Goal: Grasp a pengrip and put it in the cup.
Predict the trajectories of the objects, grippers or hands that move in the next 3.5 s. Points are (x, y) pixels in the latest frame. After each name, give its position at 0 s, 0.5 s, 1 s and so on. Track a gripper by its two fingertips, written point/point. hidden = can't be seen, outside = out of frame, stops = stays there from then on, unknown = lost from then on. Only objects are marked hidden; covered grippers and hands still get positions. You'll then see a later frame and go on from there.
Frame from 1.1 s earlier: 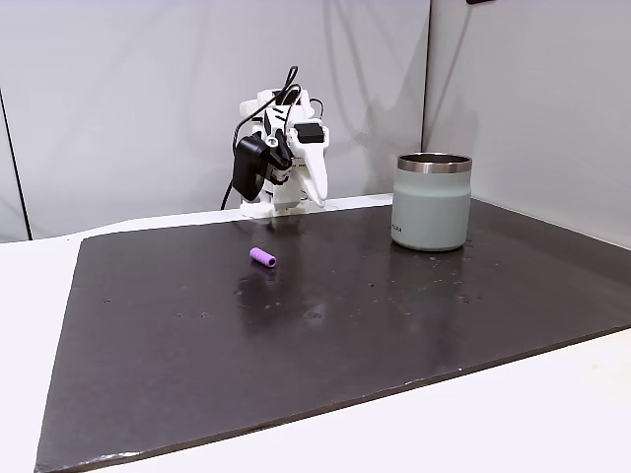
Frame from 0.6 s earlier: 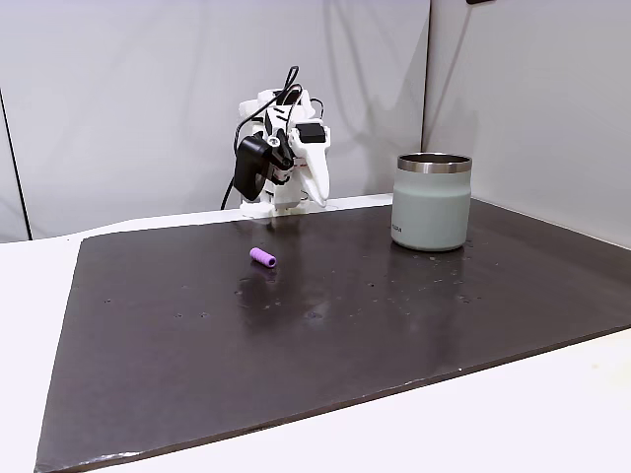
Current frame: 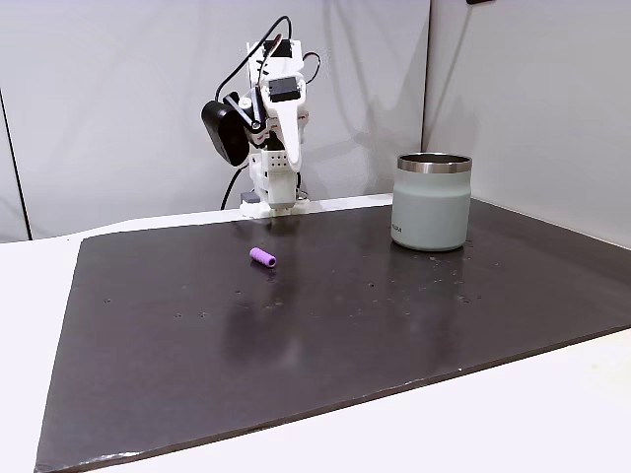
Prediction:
purple pen grip: (262, 257) (262, 257) (262, 257) (262, 257) (262, 258) (270, 230) (346, 155) (413, 131)
white robot gripper: (295, 167)/(296, 169) (268, 193)/(276, 189) (249, 235)/(268, 226) (250, 257)/(268, 245) (252, 262)/(266, 252) (264, 236)/(273, 228) (345, 158)/(344, 152) (417, 135)/(406, 129)

